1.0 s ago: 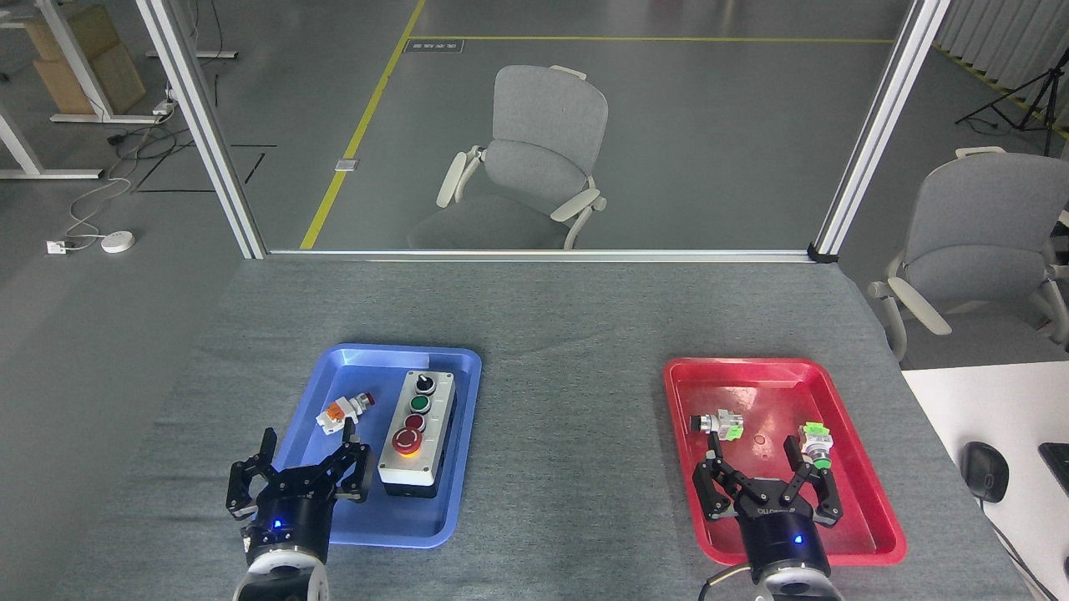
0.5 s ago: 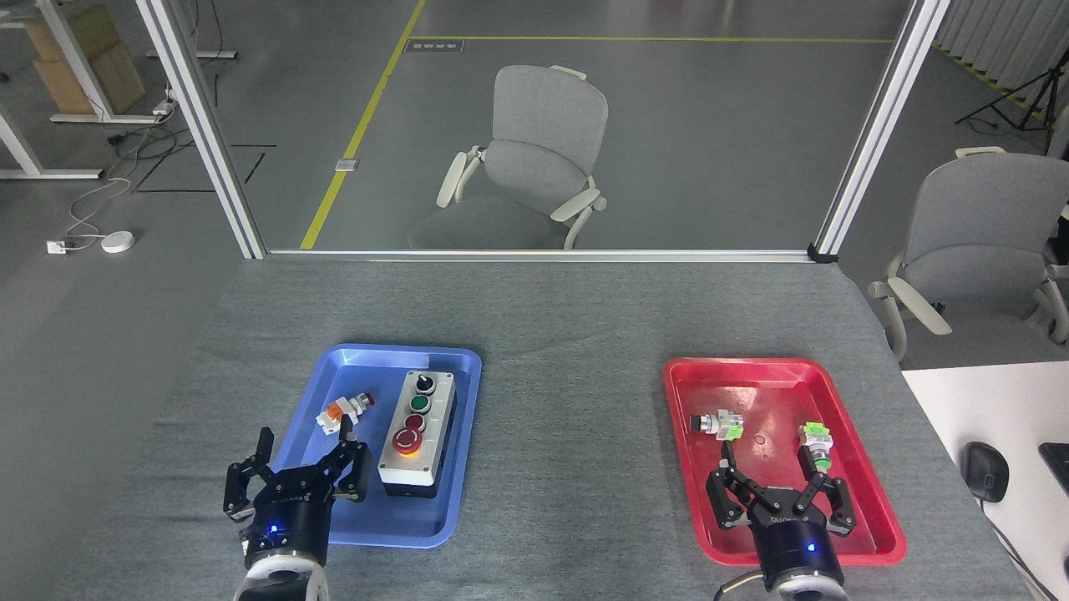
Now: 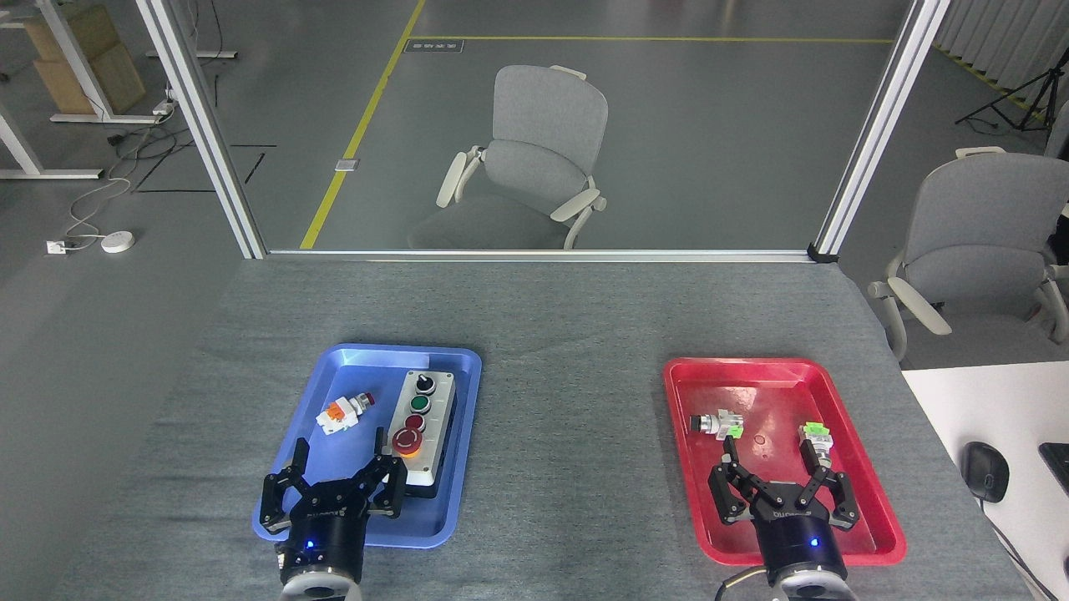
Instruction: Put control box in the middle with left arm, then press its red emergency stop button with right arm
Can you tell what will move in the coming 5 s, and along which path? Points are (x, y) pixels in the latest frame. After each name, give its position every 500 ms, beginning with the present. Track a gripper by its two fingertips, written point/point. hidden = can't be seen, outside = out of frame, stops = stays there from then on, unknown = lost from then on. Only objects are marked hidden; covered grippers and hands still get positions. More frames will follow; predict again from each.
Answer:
grey control box with buttons: (418, 432) (417, 432) (416, 431) (413, 429) (419, 423) (428, 392) (466, 361) (563, 414) (588, 441) (577, 450) (567, 452)
robot's left gripper: (301, 442)/(372, 430) (365, 455)/(432, 449) (359, 451)/(424, 446) (361, 455)/(424, 450) (392, 438)/(426, 437) (419, 411)/(419, 411) (475, 368)/(475, 368) (555, 428)/(555, 428) (558, 446)/(588, 460) (534, 455)/(592, 480) (407, 496)/(468, 516)

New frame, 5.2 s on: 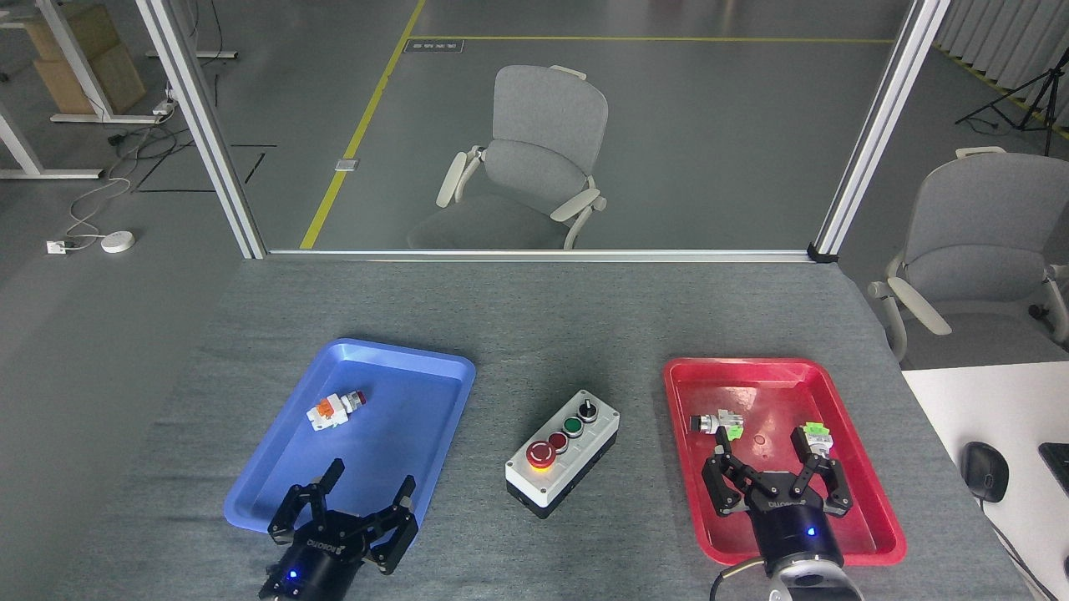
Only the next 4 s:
robot's left gripper: (336, 460)/(401, 473) (197, 380)/(274, 372) (166, 377)/(240, 358) (185, 391)/(255, 370) (197, 389)/(266, 370) (232, 438)/(297, 419) (251, 442)/(316, 425) stops
robot's right gripper: (788, 430)/(720, 431) (730, 425)/(674, 432) (633, 417)/(615, 420) (550, 429)/(550, 429) (543, 443)/(543, 443) (543, 455)/(543, 455) (576, 417)/(572, 417) (764, 450)/(698, 445) (840, 450)/(768, 441)

